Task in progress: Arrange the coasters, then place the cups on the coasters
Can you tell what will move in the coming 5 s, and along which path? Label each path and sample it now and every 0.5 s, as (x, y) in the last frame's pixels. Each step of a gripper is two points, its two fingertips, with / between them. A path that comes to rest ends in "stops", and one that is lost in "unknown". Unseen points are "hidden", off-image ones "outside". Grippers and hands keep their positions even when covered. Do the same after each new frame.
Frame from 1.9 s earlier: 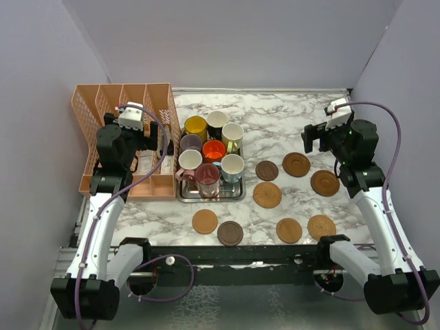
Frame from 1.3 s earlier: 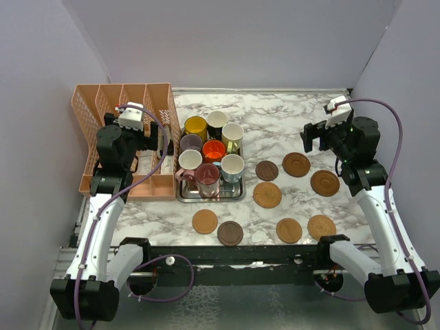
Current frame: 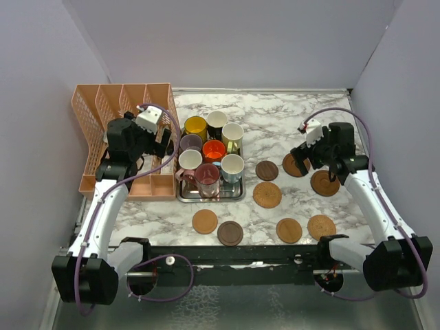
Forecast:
brown wooden coaster: (296, 164) (296, 164) (296, 164) (296, 164) (292, 152) (282, 138) (276, 136) stops
brown wooden coaster: (324, 183) (324, 183) (324, 183) (324, 183) (324, 183) (324, 183) (324, 183) (324, 183) (324, 183) (324, 173) (323, 160)
robot's left gripper: (143, 127)/(168, 139) (149, 129)/(172, 141) (150, 129)/(173, 141) (151, 129)/(174, 141) stops
robot's right gripper: (296, 164)/(316, 149) (290, 172)/(305, 162) (285, 173)/(296, 165) (285, 172)/(295, 164) (281, 159)/(289, 152) (269, 141)/(277, 135) (263, 143)/(272, 135) (280, 134)/(293, 124) (308, 176)/(321, 168) (313, 186)/(325, 179) (314, 180)/(323, 176)

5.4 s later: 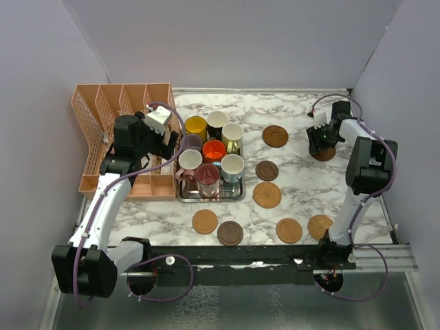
brown wooden coaster: (322, 150) (316, 144) (309, 138) (306, 135) stops
dark walnut coaster: (267, 171) (267, 171) (267, 171) (267, 171) (267, 171) (267, 171) (267, 171) (267, 171) (269, 169) (272, 166) (277, 162)
robot's right gripper: (309, 152)/(317, 149) (297, 141)/(304, 138) (294, 139)/(301, 136) (291, 139)/(300, 135) (291, 132)/(302, 126) (269, 141)/(279, 134) (272, 166)/(279, 160) (264, 169)/(269, 163) (270, 168)/(275, 163) (279, 161)/(284, 157) (284, 157)/(289, 153)

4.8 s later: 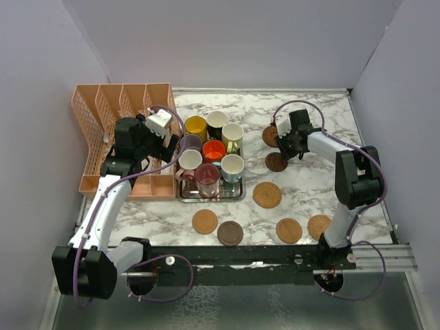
woven rattan coaster: (267, 195) (267, 195) (267, 195) (267, 195) (267, 195) (268, 194) (272, 192) (276, 190) (281, 188) (285, 187) (285, 187)
robot's right gripper: (284, 157)/(288, 153) (287, 156)/(292, 153) (288, 157)/(292, 153) (286, 157)/(292, 154) (281, 153)/(289, 147) (269, 189)/(274, 179) (268, 194)/(271, 187) (277, 190)/(280, 183) (285, 187)/(289, 181) (286, 188)/(290, 180) (280, 170)/(286, 163)

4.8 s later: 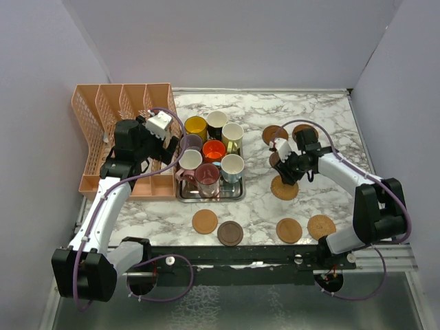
robot's right gripper: (283, 181)/(289, 173) (274, 153)/(281, 148) (270, 141)/(276, 138) (272, 136)/(278, 133) (270, 131)/(275, 129) (277, 130)/(284, 128) (302, 132)/(308, 130) (301, 129)/(306, 128) (301, 126)/(306, 124) (299, 125)/(305, 124) (303, 126)/(311, 124)

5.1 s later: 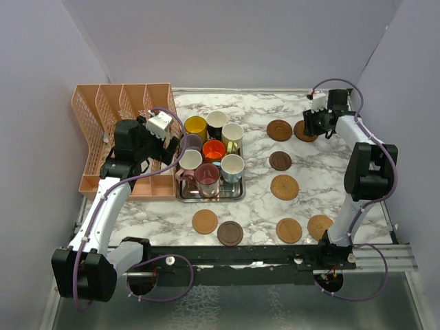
robot's right gripper: (304, 133)/(312, 131) (306, 145)/(313, 143) (306, 143)/(313, 141) (304, 144)/(312, 142) (287, 154)/(301, 146) (272, 170)/(285, 160) (273, 169)/(286, 159) (274, 165)/(287, 155) (274, 161)/(287, 152) (277, 161)/(290, 152) (277, 165)/(289, 156)

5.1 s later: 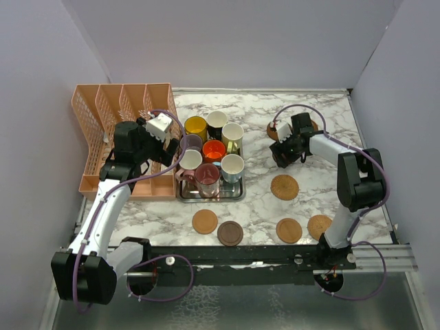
robot's left gripper: (155, 135)/(177, 149) (155, 135)/(177, 149) (155, 135)/(177, 149) (156, 135)/(178, 149) (157, 135)/(178, 150) (157, 135)/(178, 150) (157, 135)/(178, 150) (157, 135)/(178, 150) (157, 135)/(178, 150) (166, 136)/(184, 154) (157, 134)/(179, 146)
robot's right gripper: (278, 165)/(289, 156) (277, 163)/(289, 154) (272, 165)/(283, 153) (278, 190)/(288, 178) (281, 191)/(291, 179) (283, 190)/(293, 178) (284, 189)/(294, 178) (283, 188)/(293, 176) (280, 185)/(289, 172) (258, 208)/(259, 191) (232, 245)/(223, 226)

